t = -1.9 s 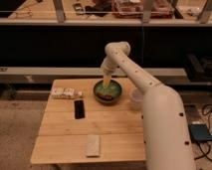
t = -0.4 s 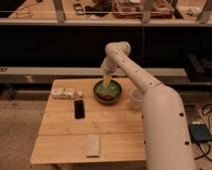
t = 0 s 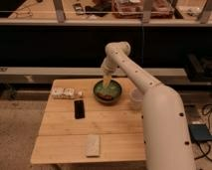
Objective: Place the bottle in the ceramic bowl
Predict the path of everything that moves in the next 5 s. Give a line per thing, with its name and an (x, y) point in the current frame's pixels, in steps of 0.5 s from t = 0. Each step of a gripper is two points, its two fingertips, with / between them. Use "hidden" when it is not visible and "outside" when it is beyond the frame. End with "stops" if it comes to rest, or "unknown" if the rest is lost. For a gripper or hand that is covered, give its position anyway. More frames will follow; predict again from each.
robot's right gripper: (104, 85)/(101, 68) (103, 85)/(101, 68) (88, 83)/(86, 64) (86, 83)/(83, 64) (82, 85)/(80, 67) (80, 91)/(79, 74) (79, 94)/(79, 77) (79, 96)/(80, 79) (79, 98)/(80, 82) (77, 98)/(79, 82) (76, 98)/(79, 82)

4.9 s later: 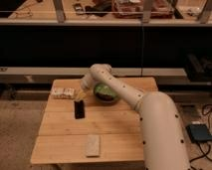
clear plastic bottle with white label: (67, 94) (67, 94) (67, 94) (67, 94) (66, 94) (66, 91) (70, 89) (77, 86) (85, 85) (90, 83) (97, 81)
robot's right gripper: (76, 99)/(79, 82) (77, 99)/(80, 83) (77, 101)/(81, 85) (77, 97)/(80, 88) (78, 94)/(78, 91) (77, 89)/(78, 86) (81, 87)/(82, 83) (87, 84)/(88, 80) (94, 82)/(95, 79) (101, 82)/(102, 79) (109, 83)/(110, 80)

